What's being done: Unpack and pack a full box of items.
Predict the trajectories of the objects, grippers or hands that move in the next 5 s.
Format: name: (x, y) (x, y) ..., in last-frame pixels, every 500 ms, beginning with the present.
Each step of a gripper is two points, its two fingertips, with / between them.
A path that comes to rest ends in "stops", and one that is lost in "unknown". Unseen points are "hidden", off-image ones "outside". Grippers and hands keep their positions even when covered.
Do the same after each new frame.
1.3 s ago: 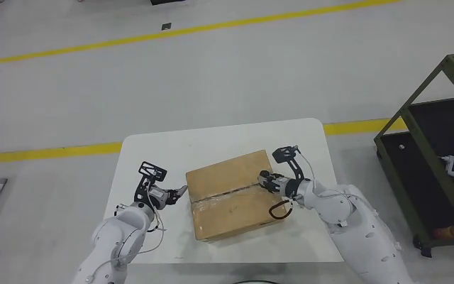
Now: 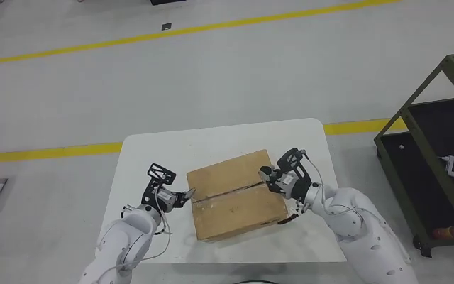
robot's left gripper: (160, 173)/(196, 191) (159, 174)/(196, 191) (161, 173)/(198, 192) (165, 172)/(201, 192) (195, 176)/(208, 186) (216, 183)/(216, 183) (230, 187)/(230, 188) (231, 192)/(231, 192) stops
robot's right gripper: (258, 173)/(258, 173) (260, 173)/(260, 173) (264, 178)/(264, 178) (264, 179)/(265, 179) (264, 180)/(264, 180) (264, 179)/(264, 179) (264, 180)/(264, 180) (264, 179)/(264, 179) (263, 180)/(269, 175) (272, 181)/(278, 177) (276, 180)/(284, 175)

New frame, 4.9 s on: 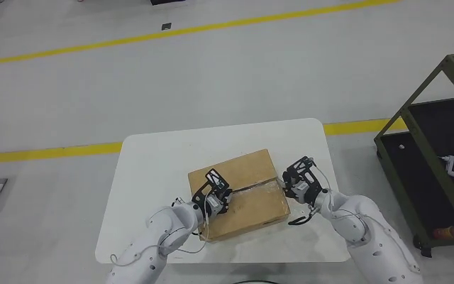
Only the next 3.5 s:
robot's left gripper: (231, 193)/(232, 193) (231, 192)/(231, 193) (230, 191)/(231, 192) (221, 183)/(233, 195) (178, 174)/(212, 194) (155, 177)/(192, 191) (147, 178)/(185, 190) (142, 173)/(183, 185)
robot's right gripper: (275, 183)/(283, 177) (272, 169)/(272, 169) (256, 183)/(256, 183) (254, 179)/(254, 179) (245, 189)/(245, 189) (233, 192)/(233, 192) (258, 161)/(258, 161) (310, 158)/(312, 158)

